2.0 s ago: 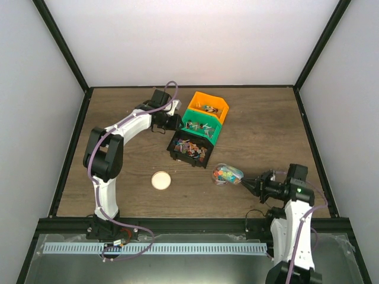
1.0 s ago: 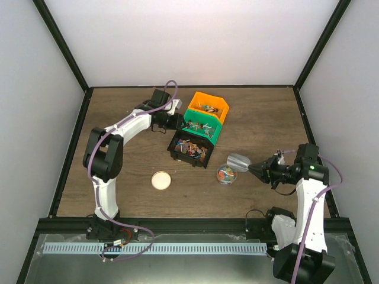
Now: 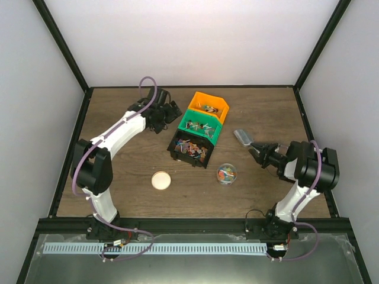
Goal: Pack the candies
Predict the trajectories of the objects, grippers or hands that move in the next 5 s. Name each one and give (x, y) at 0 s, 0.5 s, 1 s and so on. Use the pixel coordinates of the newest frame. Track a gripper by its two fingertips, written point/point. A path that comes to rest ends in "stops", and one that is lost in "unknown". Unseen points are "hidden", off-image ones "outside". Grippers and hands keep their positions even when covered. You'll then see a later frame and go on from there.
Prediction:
joined black, green and orange candy bins: (200, 129) (200, 129) (200, 129) (200, 128) (195, 122) (192, 119) stops
robot's left gripper: (164, 125)/(180, 112) (192, 134)/(205, 121) (192, 142)/(201, 129) (192, 137)/(196, 130) (178, 125)/(183, 121) (165, 114)/(182, 109) (161, 150)/(180, 149) (163, 179)/(177, 179) (172, 182)/(180, 182) (172, 174)/(185, 174) (159, 177)/(172, 176)
robot's right gripper: (252, 143)/(250, 149) (254, 135)/(253, 147) (252, 148)/(252, 160) (251, 151)/(252, 161) (252, 148)/(253, 157) (247, 137)/(251, 145) (243, 139)/(247, 144) (242, 155)/(246, 159) (241, 160)/(245, 164) (240, 163)/(244, 167) (239, 165)/(243, 169)

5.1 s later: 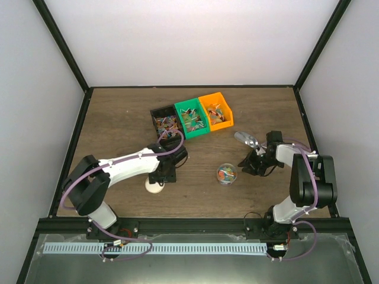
clear candy jar: (226, 174) (226, 174) (226, 174) (224, 173) (219, 170) (210, 162) stops
round gold jar lid: (155, 184) (155, 183) (158, 181) (172, 166) (183, 156) (199, 149) (210, 152) (210, 163) stops
robot's left gripper: (157, 180)/(170, 179) (161, 185)/(169, 185) (168, 182)/(169, 182) (184, 162)/(185, 162) (193, 153)/(194, 153) (205, 145)/(206, 145) (213, 145)/(214, 144) (207, 142)/(210, 141) (202, 146)/(204, 146) (202, 152)/(204, 152) (203, 160)/(204, 160)
robot's right gripper: (239, 165)/(242, 170) (238, 167)/(241, 170) (239, 168)/(242, 172) (239, 178)/(244, 183) (225, 184)/(230, 189) (221, 168)/(225, 171) (225, 168)/(230, 171) (224, 167)/(229, 171) (230, 158)/(232, 159) (230, 162)/(230, 162) (230, 164)/(230, 164)

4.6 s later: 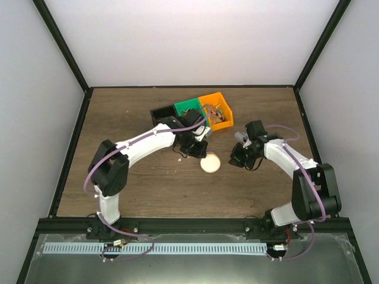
round gold jar lid: (210, 163) (211, 162) (211, 161) (212, 160) (212, 159) (210, 158) (207, 158) stops
robot's left gripper: (204, 156)/(205, 156) (203, 161)/(204, 161) (206, 161)/(207, 161) (207, 161)/(208, 161) (207, 161)/(208, 161) (205, 161)/(206, 162) (201, 158)/(202, 158) (195, 152)/(197, 153) (193, 155)/(195, 155) (193, 157)/(196, 158) (194, 159)/(196, 159)
robot's right gripper: (230, 162)/(230, 162) (230, 165)/(230, 165) (230, 166)/(230, 166) (230, 164)/(230, 164) (221, 156)/(221, 156) (215, 154)/(215, 154) (212, 154)/(212, 154) (208, 153)/(208, 153) stops

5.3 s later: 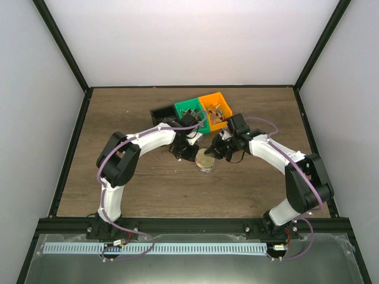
round gold jar lid: (205, 158) (204, 159) (203, 158) (203, 158) (203, 158) (204, 160) (205, 162) (205, 163) (205, 165) (203, 166) (201, 166)
robot's right gripper: (205, 154)/(205, 154) (206, 155)/(206, 155) (208, 160)/(208, 160) (209, 161)/(209, 161) stops

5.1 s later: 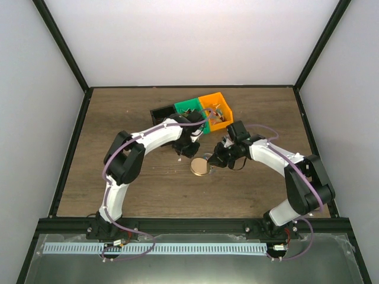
robot's left gripper: (187, 155)/(191, 157) (181, 154)/(185, 155) (171, 166)/(175, 167) (182, 173)/(186, 174) (188, 173)/(192, 174) (189, 173)/(193, 174) (182, 167)/(187, 169) (174, 161)/(179, 162) (179, 154)/(184, 156) (182, 155)/(187, 157) (184, 157)/(189, 160)

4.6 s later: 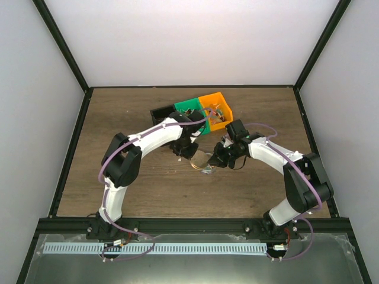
round gold jar lid: (200, 160) (201, 161) (201, 164) (195, 178) (190, 190) stops
robot's left gripper: (182, 156)/(187, 158) (184, 158)/(189, 160) (184, 160)/(189, 162) (188, 159)/(193, 162) (190, 158)/(195, 161) (153, 145)/(173, 145) (150, 145)/(170, 146) (150, 145)/(170, 146) (149, 148)/(169, 150) stops
robot's right gripper: (208, 162)/(210, 164) (208, 163)/(210, 164) (208, 161)/(211, 163) (208, 159)/(212, 163) (207, 161)/(212, 165) (187, 168)/(204, 171) (174, 182)/(196, 178) (177, 189)/(199, 183) (179, 192)/(201, 186) (182, 196)/(201, 189) (182, 195)/(200, 189)

